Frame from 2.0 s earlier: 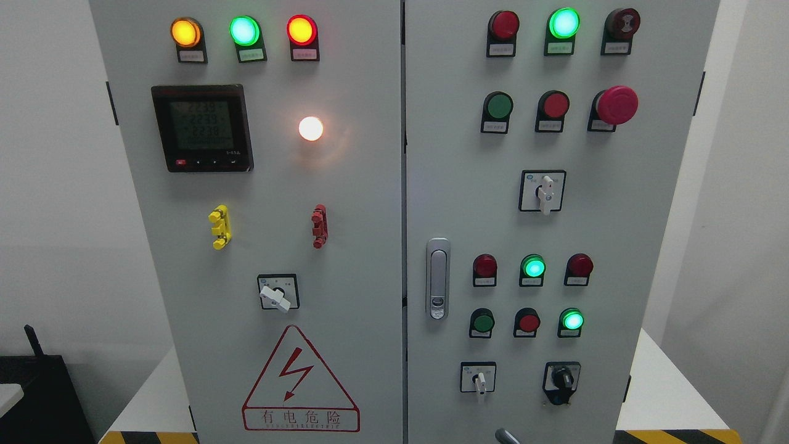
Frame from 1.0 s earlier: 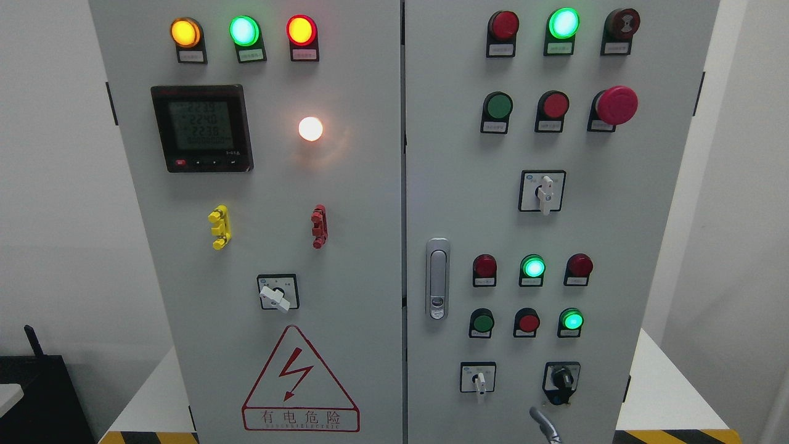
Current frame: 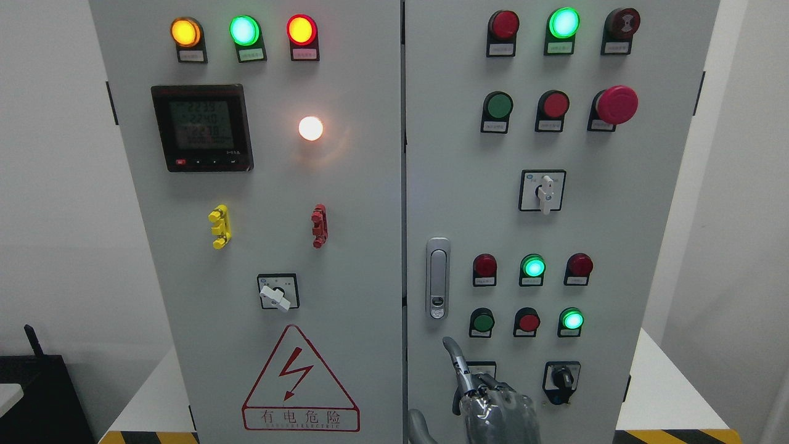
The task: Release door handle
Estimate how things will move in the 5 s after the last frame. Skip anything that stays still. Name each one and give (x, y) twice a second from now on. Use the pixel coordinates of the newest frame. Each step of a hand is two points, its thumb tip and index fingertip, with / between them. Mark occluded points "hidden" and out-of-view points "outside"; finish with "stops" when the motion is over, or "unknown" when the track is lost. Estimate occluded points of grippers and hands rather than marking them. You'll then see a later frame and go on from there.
five-fingered robot hand: (414, 413)/(448, 340) (413, 398)/(445, 328) (411, 382)/(442, 316) (413, 376)/(440, 311) (414, 379)/(441, 311) (413, 379)/(441, 310) (414, 377)/(441, 309) (416, 379)/(444, 313) (420, 384)/(448, 322) (425, 380)/(453, 334) (430, 353)/(462, 346)

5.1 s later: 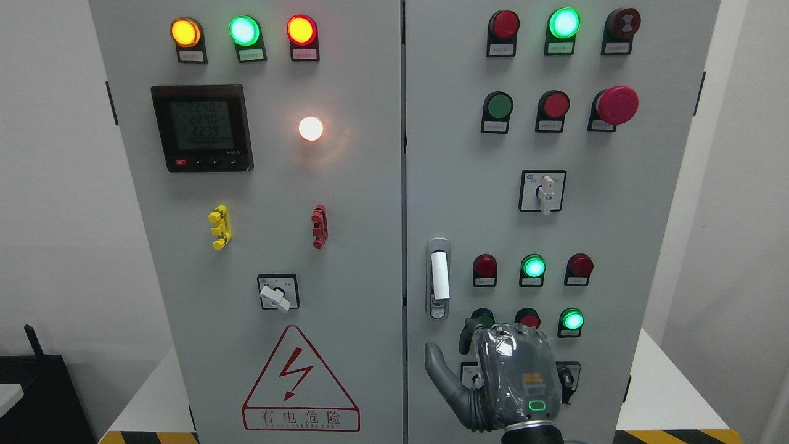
five-fingered robot hand: (432, 347)/(464, 349) (433, 323)/(473, 350) (431, 312)/(472, 341) (430, 304)/(471, 335) (430, 299)/(471, 332) (430, 297)/(471, 331) (432, 296)/(472, 331) (434, 295)/(474, 331) (435, 295)/(475, 331) (437, 295)/(477, 330) (443, 295)/(480, 329)

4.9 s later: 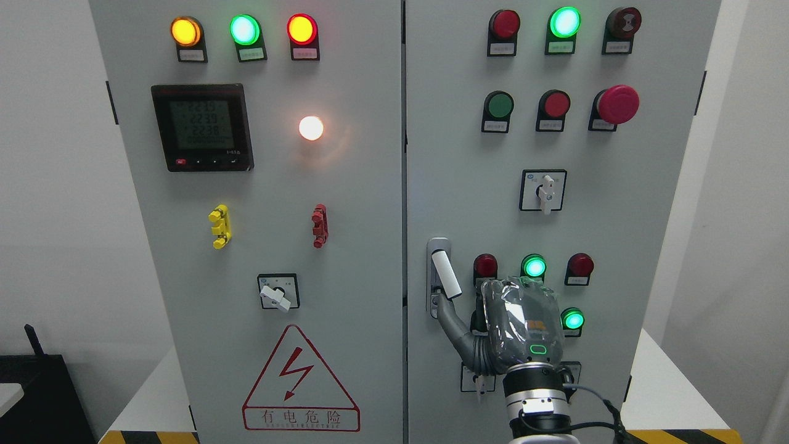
five-fingered robot hand: (443, 295)/(480, 329) (447, 295)/(483, 328) (452, 293)/(488, 325) (456, 291)/(491, 323) (461, 290)/(496, 321) (466, 287)/(500, 318) (467, 284)/(502, 315) (469, 281)/(504, 312) (472, 284)/(508, 314) (486, 311)/(524, 339) (513, 354)/(542, 357)

